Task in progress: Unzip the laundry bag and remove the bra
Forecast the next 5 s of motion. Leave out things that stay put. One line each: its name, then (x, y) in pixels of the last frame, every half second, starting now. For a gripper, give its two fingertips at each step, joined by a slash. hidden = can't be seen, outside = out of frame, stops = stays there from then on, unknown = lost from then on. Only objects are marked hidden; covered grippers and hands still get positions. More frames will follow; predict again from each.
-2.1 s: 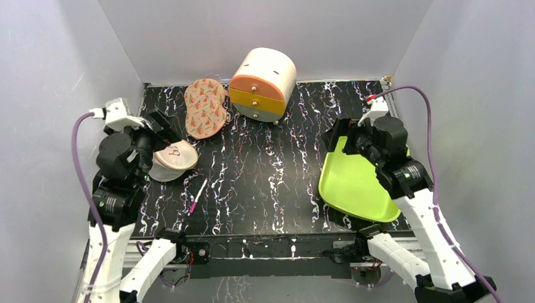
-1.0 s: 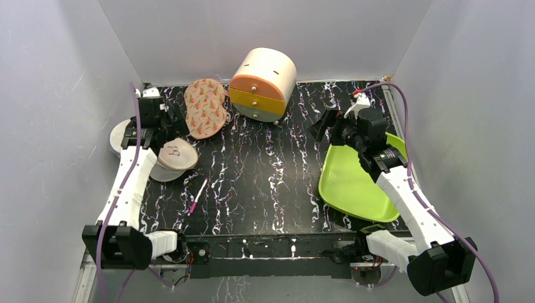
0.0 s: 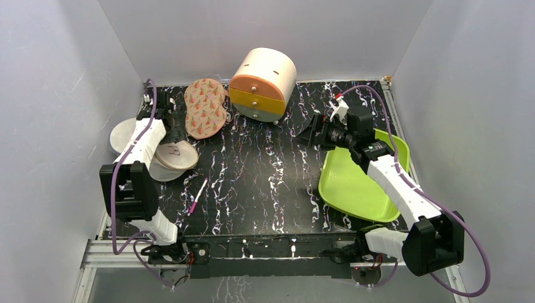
white mesh laundry bag with beige trim: (172, 160) (174, 159) (177, 154) (197, 147) (226, 151) (245, 155) (253, 159) (263, 163) (266, 169) stops
robot's left gripper: (155, 146)/(172, 142) (162, 147)/(174, 144) (166, 137)/(167, 137) (185, 115)/(185, 115) (221, 134)/(221, 134) (235, 147)/(235, 147) (222, 163)/(234, 150) (225, 151)/(241, 163) (250, 169)/(253, 188) (254, 167)/(254, 179) (256, 173)/(256, 176)
robot's right gripper: (293, 140)/(308, 141) (291, 141)/(306, 143) (282, 146)/(297, 148) (264, 162)/(279, 161) (253, 166)/(263, 167) (250, 168)/(257, 174) (268, 162)/(268, 162) (277, 169)/(277, 169) (278, 171)/(278, 171) (277, 171)/(277, 171) (274, 168)/(275, 169)

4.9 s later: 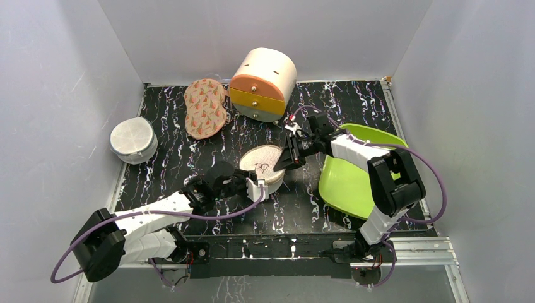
white mesh laundry bag with beige trim: (262, 171) (266, 170) (261, 172) (259, 177) (266, 192) (267, 193) (269, 189) (266, 180) stops
robot's left gripper: (256, 173)/(256, 176) (260, 167)/(260, 168) (253, 173)/(254, 173) (254, 176)/(259, 179) (255, 178)/(264, 185) (265, 180)/(271, 188) (266, 179)/(266, 179) (257, 166)/(257, 166) stops
robot's right gripper: (274, 169)/(275, 170) (279, 142)/(293, 143) (266, 172)/(276, 156) (258, 184)/(264, 165) (272, 189)/(282, 173) (275, 190)/(286, 175) (275, 171)/(295, 159) (270, 173)/(283, 162) (261, 178)/(269, 162) (261, 170)/(266, 159) (261, 165)/(264, 160)

